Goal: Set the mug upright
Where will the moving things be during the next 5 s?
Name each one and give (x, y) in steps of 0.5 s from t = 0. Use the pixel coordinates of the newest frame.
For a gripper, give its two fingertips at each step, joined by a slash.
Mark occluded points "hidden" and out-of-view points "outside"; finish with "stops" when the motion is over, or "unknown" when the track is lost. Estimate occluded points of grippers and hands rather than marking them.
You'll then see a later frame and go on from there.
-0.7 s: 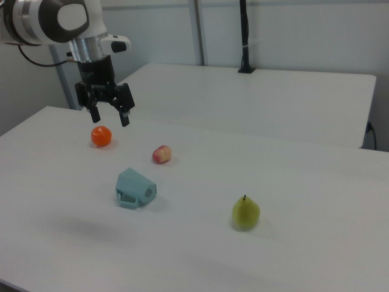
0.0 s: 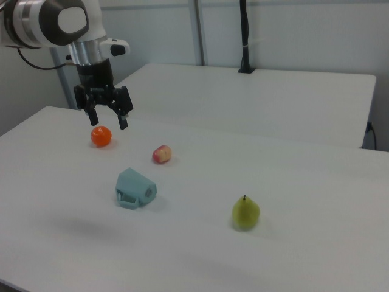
teal mug: (136, 189) (136, 189) (136, 189) (136, 189) (136, 189) (135, 189) (135, 190) (128, 185) (117, 176) (113, 173) (111, 173)
black robot gripper: (95, 125)/(123, 128) (99, 141)/(122, 138) (103, 157)/(120, 147) (107, 174)/(119, 156) (118, 181)/(128, 167) (126, 185)/(135, 174) (130, 183)/(135, 177) (127, 178)/(132, 175) (120, 171)/(124, 168) (114, 165)/(124, 163) (109, 159)/(127, 159)

